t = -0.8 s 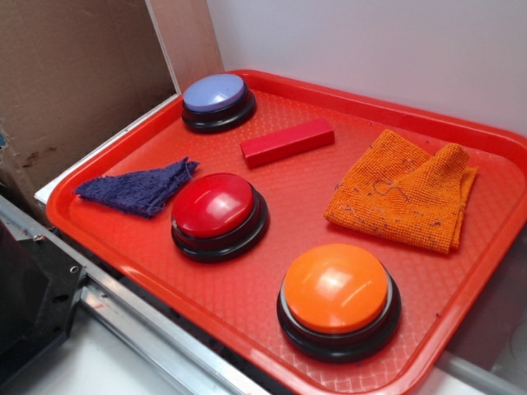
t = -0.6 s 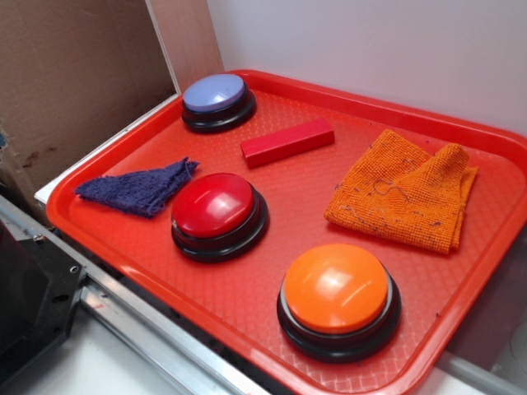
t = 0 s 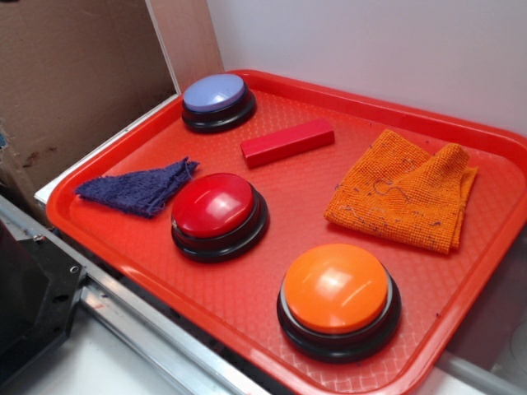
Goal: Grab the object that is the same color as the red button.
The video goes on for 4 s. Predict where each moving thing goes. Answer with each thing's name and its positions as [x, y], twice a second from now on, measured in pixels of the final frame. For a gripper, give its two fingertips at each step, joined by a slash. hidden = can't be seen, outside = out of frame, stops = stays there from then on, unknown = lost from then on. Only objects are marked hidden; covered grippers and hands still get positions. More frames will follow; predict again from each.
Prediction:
red rectangular block: [287, 143] [287, 143] [287, 143] [287, 143] [287, 143] [287, 143] [287, 143] [265, 79] [251, 40]
robot's right gripper: outside outside/[89, 23] outside/[250, 11] [232, 51]/[260, 81] [234, 109]/[258, 140] [249, 136]/[272, 169] [242, 154]/[259, 179] [222, 122]/[241, 143] [164, 6]/[198, 15]

